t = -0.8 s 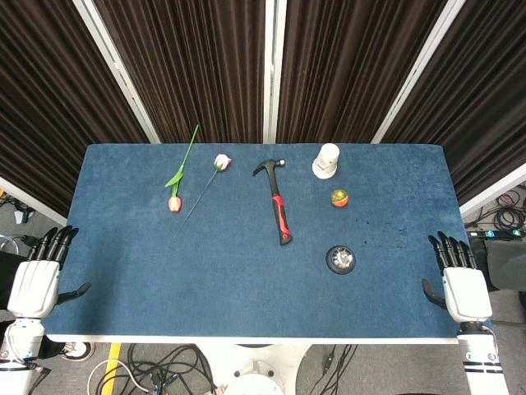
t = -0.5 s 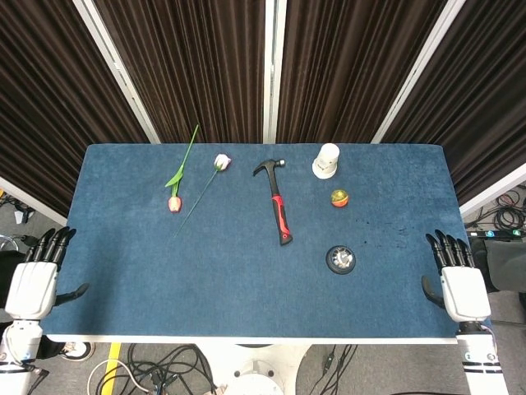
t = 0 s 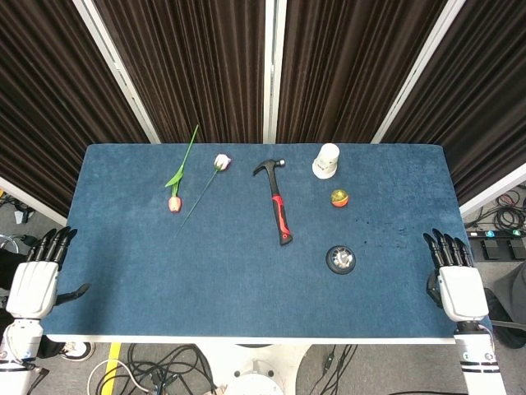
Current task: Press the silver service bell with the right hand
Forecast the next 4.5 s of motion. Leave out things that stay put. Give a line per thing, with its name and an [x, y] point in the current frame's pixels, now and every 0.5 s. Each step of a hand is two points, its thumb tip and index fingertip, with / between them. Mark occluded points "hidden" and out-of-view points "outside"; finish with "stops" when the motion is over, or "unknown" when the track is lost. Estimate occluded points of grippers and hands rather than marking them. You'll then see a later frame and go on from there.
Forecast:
left hand: [89, 285]/[76, 230] [88, 285]/[75, 231] [84, 285]/[70, 230] [79, 285]/[64, 230] [76, 285]/[62, 230] [79, 284]/[64, 230] stops
right hand: [434, 272]/[425, 234] [419, 275]/[402, 237] [390, 279]/[370, 247] [370, 280]/[350, 251] [363, 281]/[344, 253] [367, 280]/[346, 251] [367, 281]/[347, 252] [367, 281]/[347, 252] [378, 276]/[358, 243] [394, 272]/[376, 233]

